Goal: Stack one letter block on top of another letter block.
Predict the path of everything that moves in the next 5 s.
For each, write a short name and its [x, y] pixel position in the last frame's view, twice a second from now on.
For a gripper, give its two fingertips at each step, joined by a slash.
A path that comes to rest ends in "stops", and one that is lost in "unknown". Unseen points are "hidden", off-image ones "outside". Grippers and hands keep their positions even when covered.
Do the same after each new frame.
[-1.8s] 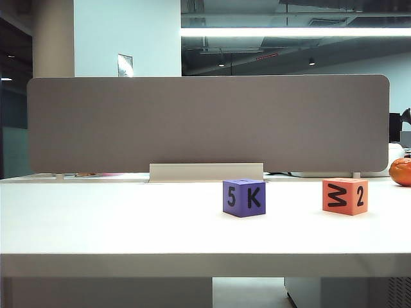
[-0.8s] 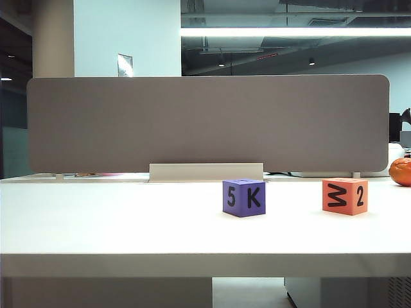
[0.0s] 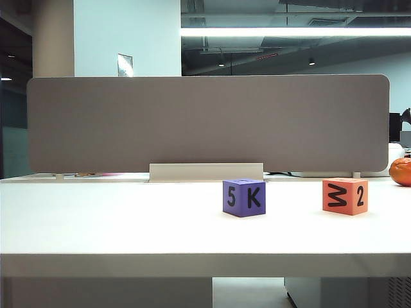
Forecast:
orange letter block: [345, 196] [345, 196] [345, 196] [345, 196] [345, 196] [345, 196] [345, 196] [339, 196] [329, 196] stops
robot's right gripper: outside outside outside outside [394, 93]/[407, 93] [348, 128]/[392, 128] [336, 161]/[373, 156] [336, 193]/[372, 186] [335, 194]/[353, 190] [318, 165]/[334, 165] [298, 160]/[332, 154]

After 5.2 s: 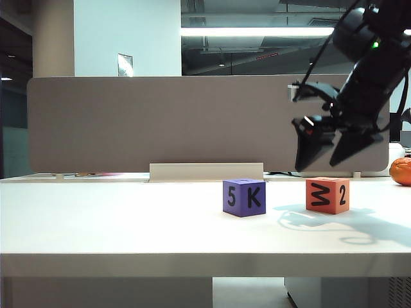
orange letter block: [328, 196] [331, 189] [337, 188] [338, 189] [328, 177] [281, 165] [263, 148] [256, 141] [247, 146] [247, 157] [242, 160]
robot's right gripper: [299, 174]/[333, 166] [306, 191]/[340, 180] [320, 196]/[355, 182] [331, 192]/[351, 183] [321, 179]/[342, 172] [269, 161]/[290, 160] [254, 148]/[275, 148] [250, 136]/[271, 136] [238, 142]/[259, 143] [238, 153]/[259, 153] [233, 157]/[254, 159]

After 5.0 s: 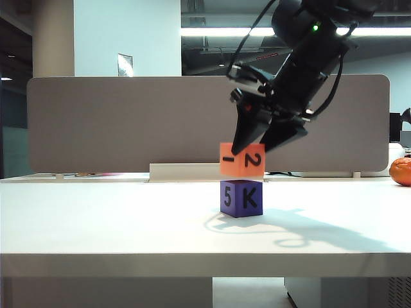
robot's right gripper: [233, 157]/[254, 159] [230, 160]/[253, 162] [227, 159]/[257, 161] [226, 156]/[263, 157] [267, 62]/[271, 62] [351, 61]/[353, 61] outside outside outside outside outside

